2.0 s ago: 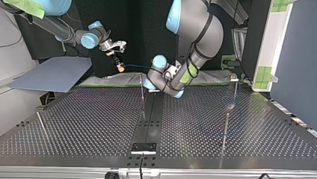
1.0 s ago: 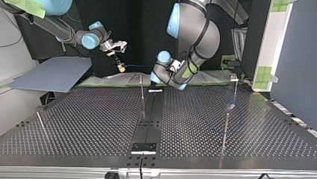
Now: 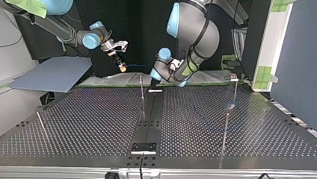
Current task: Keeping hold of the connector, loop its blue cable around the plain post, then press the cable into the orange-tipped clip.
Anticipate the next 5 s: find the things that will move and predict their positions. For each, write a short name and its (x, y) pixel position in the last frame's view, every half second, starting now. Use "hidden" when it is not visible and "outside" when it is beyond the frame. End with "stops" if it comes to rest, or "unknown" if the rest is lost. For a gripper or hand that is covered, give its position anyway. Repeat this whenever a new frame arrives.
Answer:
blue cable with connector: (191, 90) (191, 89) (194, 90) (198, 90) (200, 90) (200, 89) (198, 89) (197, 89) stops
robot's left gripper: (165, 67) (163, 67) (162, 74) (163, 80) (161, 82) (159, 79) (158, 76) (157, 76) (157, 76) (156, 78) (156, 80)
robot's right gripper: (124, 68) (124, 68) (123, 68) (119, 69) (118, 69) (116, 69) (115, 69) (113, 70) stops

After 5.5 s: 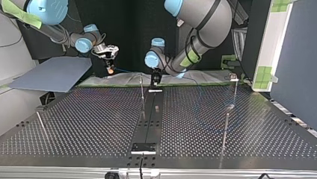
robot's right gripper: (111, 70) (109, 74) (109, 76) stops

